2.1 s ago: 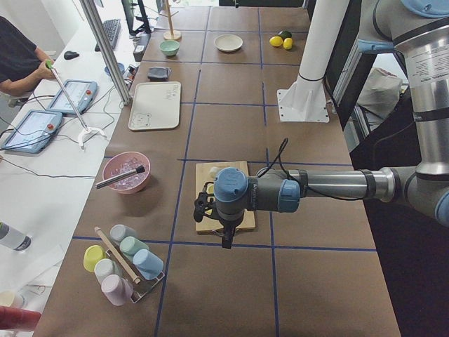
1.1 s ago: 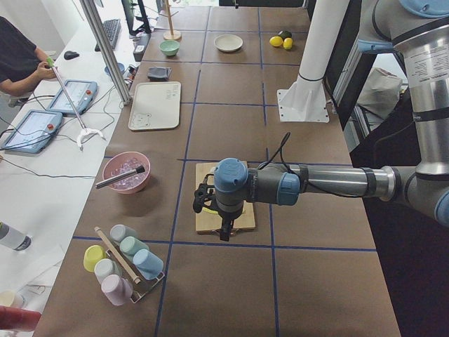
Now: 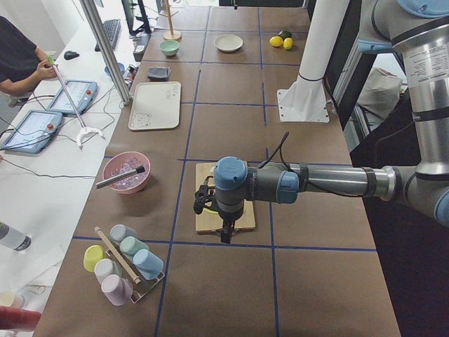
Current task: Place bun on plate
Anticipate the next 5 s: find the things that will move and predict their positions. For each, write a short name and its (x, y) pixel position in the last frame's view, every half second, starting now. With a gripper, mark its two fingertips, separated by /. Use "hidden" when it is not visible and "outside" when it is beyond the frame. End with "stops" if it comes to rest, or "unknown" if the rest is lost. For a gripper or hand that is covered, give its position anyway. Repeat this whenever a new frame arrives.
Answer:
cream round plate: (228, 43) (228, 43) (228, 43) (228, 43) (228, 43) (228, 43) (227, 45) (227, 48) (226, 68) (225, 87) (226, 97)
robot's left gripper: (228, 239)/(234, 215) (228, 238)/(234, 214) (227, 235)/(233, 211) (227, 232)/(233, 209) (227, 232)/(233, 208) (226, 231)/(232, 207) (226, 226)/(232, 202) stops
robot's right gripper: (236, 10)/(234, 5) (233, 21)/(231, 16) (227, 36)/(227, 31) (226, 38)/(227, 34) (227, 39)/(227, 35) (228, 40)/(228, 36) (228, 40)/(228, 39) (225, 40)/(225, 40) (220, 58)/(221, 58) (227, 82)/(228, 82) (231, 91)/(231, 91)

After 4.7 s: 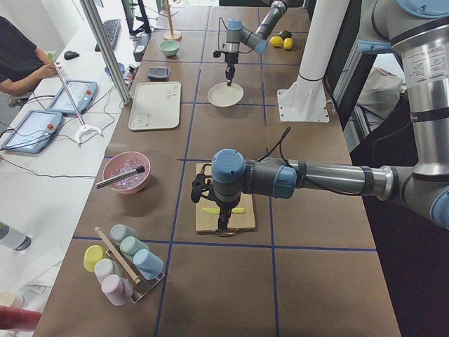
small white bun: hidden hidden hidden hidden (217, 173) (217, 173) (217, 173) (217, 173) (217, 173) (216, 161) (215, 149)
robot's left gripper: (224, 224)/(230, 200) (224, 224)/(230, 200) (224, 220)/(229, 196) (220, 191)/(225, 169) (216, 173)/(221, 155) (214, 170)/(220, 154) (215, 174)/(220, 159) (215, 179)/(221, 164) (216, 180)/(221, 166) (215, 179)/(219, 168) (216, 175)/(218, 170)
robot's right gripper: (229, 88)/(229, 87) (231, 92)/(231, 91) (229, 89)/(231, 87) (220, 61)/(226, 59) (221, 42)/(225, 40) (224, 26)/(224, 21) (226, 13)/(225, 7) (229, 9)/(227, 4) stops

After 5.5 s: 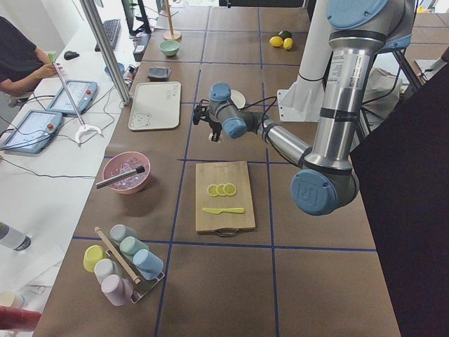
small white bun: (215, 137) (229, 105) (231, 96) (228, 100) stops
robot's left gripper: (216, 143)/(217, 140) (233, 102)/(233, 100) (231, 96)/(231, 94) (228, 103)/(228, 100) (229, 105)/(228, 102) (229, 106)/(227, 98) (230, 102)/(229, 90) (225, 106)/(227, 93) (210, 142)/(216, 126) (180, 209)/(191, 188) (187, 235)/(197, 210)

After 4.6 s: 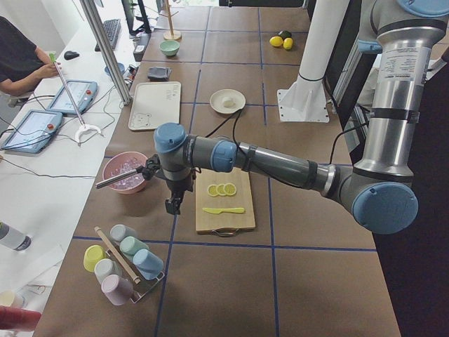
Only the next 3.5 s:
robot's left gripper: (178, 215)/(190, 194) (189, 235)/(198, 211) (195, 236)/(201, 211) (198, 238)/(204, 213) (201, 238)/(207, 212) (199, 236)/(205, 211) (201, 239)/(207, 214) (202, 240)/(208, 215)

